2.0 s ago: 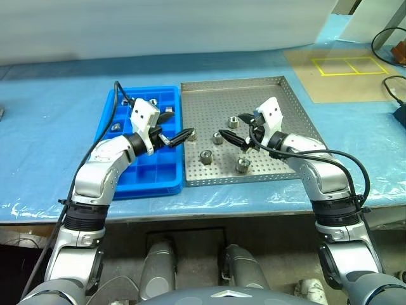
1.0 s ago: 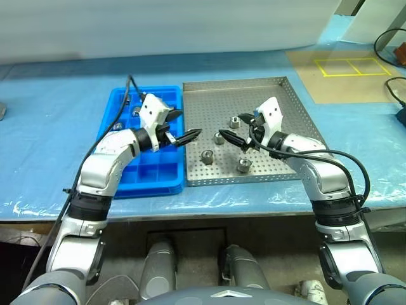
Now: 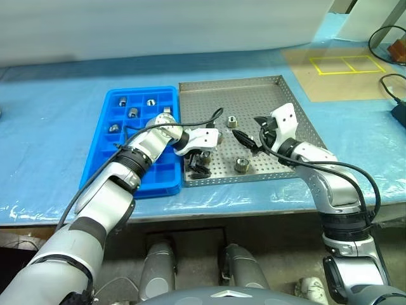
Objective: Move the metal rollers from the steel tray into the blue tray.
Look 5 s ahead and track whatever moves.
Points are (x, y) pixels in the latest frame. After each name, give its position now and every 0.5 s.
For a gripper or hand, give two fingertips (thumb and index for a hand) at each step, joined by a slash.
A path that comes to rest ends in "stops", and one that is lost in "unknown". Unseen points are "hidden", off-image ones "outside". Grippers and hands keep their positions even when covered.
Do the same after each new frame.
metal roller: (204, 157) (204, 157) (204, 159) (192, 144) (150, 120) (106, 143) (115, 147) (124, 152) hidden hidden (112, 156)
metal roller: (242, 165) (241, 165) (241, 165) (239, 165) (241, 165) (253, 170) (254, 171) (254, 171) (250, 169) (245, 166) (243, 165)
metal roller: (232, 122) (232, 122) (232, 122) (229, 121) (233, 122) (249, 123) (250, 124) (251, 124) (244, 123) (237, 122) (234, 121)
left gripper: (213, 150)/(210, 175) (210, 150)/(209, 170) (209, 154)/(208, 166) (198, 139)/(200, 152) (155, 111)/(160, 125) (108, 132)/(120, 143) (112, 134)/(126, 147) (115, 137)/(131, 152) (156, 122)/(170, 139) (204, 111)/(214, 130) (218, 118)/(224, 138)
right gripper: (253, 118)/(232, 130) (256, 118)/(233, 130) (256, 119)/(234, 130) (247, 118)/(226, 131) (205, 118)/(191, 140) (167, 122)/(160, 147) (170, 122)/(161, 146) (172, 122)/(162, 146) (205, 116)/(192, 137) (246, 109)/(227, 127) (257, 112)/(236, 127)

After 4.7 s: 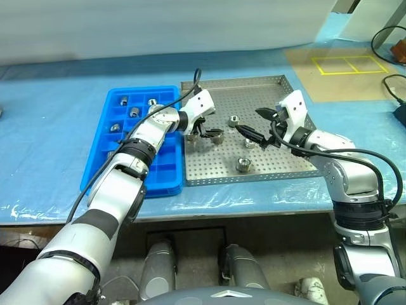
metal roller: (218, 137) (218, 137) (219, 134) hidden (213, 109) (213, 100) (211, 90) (208, 89) (206, 89) (204, 89) (203, 90)
left gripper: (215, 112)/(224, 132) (220, 121)/(224, 142) (222, 128)/(224, 149) (221, 127)/(221, 147) (209, 104)/(213, 124) (189, 101)/(197, 123) (179, 120)/(188, 141) (220, 141)/(222, 162) (235, 148)/(235, 168) (240, 153)/(241, 170) (243, 156)/(244, 171)
right gripper: (255, 111)/(235, 126) (258, 113)/(237, 128) (261, 117)/(239, 130) (262, 118)/(240, 132) (261, 117)/(239, 131) (251, 120)/(232, 135) (242, 123)/(226, 142) (270, 121)/(250, 137) (281, 123)/(259, 138) (287, 126)/(263, 141) (288, 129)/(264, 143)

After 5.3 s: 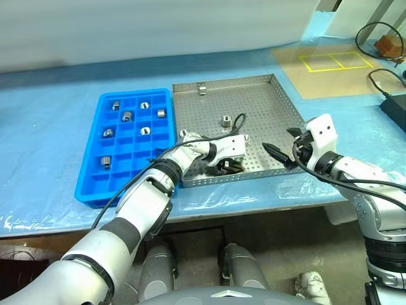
metal roller: (106, 161) hidden hidden hidden hidden hidden (121, 151) (110, 158) (101, 164) stops
metal roller: (202, 90) (201, 90) (224, 89) (237, 90) (237, 90) (232, 89) (223, 88) (208, 88) (198, 90) stops
metal roller: (237, 161) (193, 132) (138, 132) (145, 129) (150, 133) (155, 134) hidden (131, 141) (123, 146) stops
metal roller: (244, 140) (243, 140) hidden hidden hidden hidden (260, 144) (247, 141) (240, 139) (242, 139) (246, 142)
metal roller: (184, 135) hidden (202, 134) hidden hidden hidden (201, 134) hidden (180, 135) stops
metal roller: (226, 121) (225, 121) (246, 123) (258, 125) (258, 125) (254, 123) (245, 122) (235, 121) hidden (223, 120) (223, 120)
left gripper: (242, 156)/(245, 170) (203, 125)/(207, 140) (142, 123)/(151, 134) (144, 119)/(155, 130) (146, 122)/(159, 131) (167, 116)/(181, 127) (211, 106)/(222, 121) (244, 119)/(249, 137) (249, 123)/(253, 140) (247, 129)/(249, 145) (247, 134)/(244, 149)
right gripper: (286, 130)/(262, 143) (242, 131)/(226, 154) (183, 127)/(177, 153) (168, 133)/(164, 161) (174, 133)/(168, 159) (194, 125)/(185, 149) (237, 110)/(221, 128) (269, 121)/(247, 137) (285, 127)/(260, 140) (282, 128)/(258, 142) (285, 131)/(260, 144)

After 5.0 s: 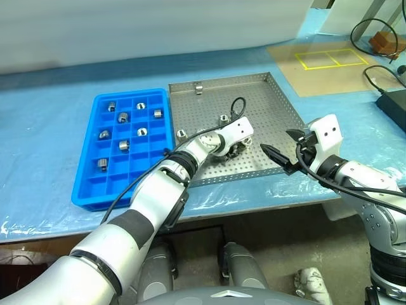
left gripper: (247, 134)/(244, 149) (245, 132)/(242, 147) (241, 127)/(240, 142) (230, 115)/(233, 128) (209, 104)/(211, 118) (189, 106)/(191, 126) (191, 114)/(188, 133) (192, 122)/(186, 140) (191, 129)/(187, 147) (188, 132)/(185, 145) (185, 128)/(183, 140)
right gripper: (285, 131)/(260, 144) (283, 130)/(258, 144) (279, 129)/(255, 142) (273, 128)/(250, 142) (264, 130)/(242, 145) (258, 135)/(237, 148) (256, 140)/(234, 153) (254, 146)/(232, 158) (255, 149)/(232, 161) (256, 151)/(233, 162) (251, 144)/(228, 156)

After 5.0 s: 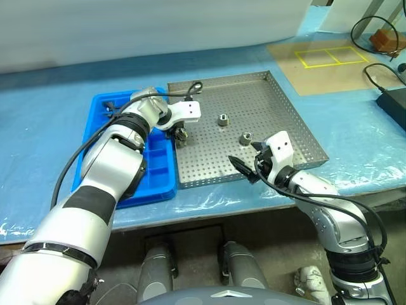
metal roller: hidden (105, 161) (115, 156) (122, 151) (128, 148) (127, 149) (126, 150) hidden hidden hidden hidden
metal roller: (198, 88) (203, 88) (214, 87) (223, 88) (229, 88) (227, 89) (226, 90) (230, 90) (217, 89) (214, 90) (213, 90)
metal roller: hidden (126, 144) (136, 139) (144, 136) (150, 133) (149, 134) (147, 135) (151, 135) hidden hidden hidden
metal roller: (246, 139) hidden hidden hidden hidden hidden hidden hidden (263, 142) (259, 140) (263, 133)
metal roller: (181, 133) (174, 119) (159, 136) (147, 153) (137, 166) (137, 165) (138, 172) (140, 173) (134, 177) (132, 178) (129, 179)
metal roller: (223, 120) (227, 120) (237, 121) (245, 121) (251, 122) (249, 122) (247, 123) (251, 123) (239, 121) (237, 121) (235, 121)
left gripper: (185, 128)/(183, 140) (176, 112)/(178, 126) (160, 129)/(164, 143) (147, 145)/(152, 159) (136, 159)/(144, 172) (136, 158)/(144, 171) (129, 150)/(142, 170) (158, 130)/(169, 151) (212, 134)/(221, 153) (209, 132)/(217, 151) (207, 131)/(216, 151)
right gripper: (251, 144)/(228, 156) (225, 118)/(208, 140) (201, 120)/(189, 144) (185, 125)/(177, 152) (171, 130)/(167, 158) (173, 129)/(169, 157) (175, 129)/(171, 156) (195, 121)/(188, 146) (249, 122)/(234, 139) (263, 137)/(248, 149) (266, 137)/(249, 149)

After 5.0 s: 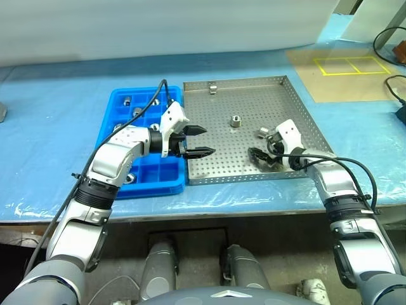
metal roller: hidden hidden hidden hidden hidden hidden hidden hidden hidden (113, 156) (129, 147)
metal roller: (213, 90) (211, 90) (214, 90) (212, 89) (211, 89) (213, 89) (214, 90) (210, 142) (208, 142) (210, 142) hidden
metal roller: hidden hidden hidden hidden hidden hidden hidden hidden hidden (134, 139) (151, 133)
metal roller: (263, 133) (264, 126) hidden (287, 112) (294, 108) (280, 124) hidden hidden hidden hidden (296, 148)
metal roller: (129, 179) (129, 179) (131, 177) (129, 179) (129, 179) (129, 179) (129, 179) (129, 179) (127, 180) (127, 180) (141, 172)
metal roller: (235, 121) (233, 121) (237, 122) (235, 121) (234, 121) (236, 122) (236, 122) (237, 123) (235, 113) (183, 102) (157, 130)
left gripper: (207, 131)/(216, 151) (206, 132)/(214, 151) (205, 133)/(214, 152) (204, 133)/(213, 152) (203, 133)/(212, 151) (199, 132)/(209, 150) (199, 132)/(209, 150) (199, 132)/(209, 149) (189, 126)/(199, 144) (141, 123)/(152, 142) (111, 136)/(129, 152)
right gripper: (266, 137)/(249, 149) (277, 128)/(260, 137) (253, 126)/(241, 132) (252, 126)/(237, 132) (243, 112)/(232, 118) (238, 114)/(229, 121) (236, 114)/(224, 120) (237, 116)/(229, 122) (242, 111)/(228, 115) (188, 97)/(177, 109) (160, 125)/(151, 137)
human hand: outside outside outside outside (298, 110)/(287, 104) (284, 128)/(274, 128) (218, 91)/(207, 87) (208, 139)/(202, 137) (335, 97)/(315, 93) outside outside

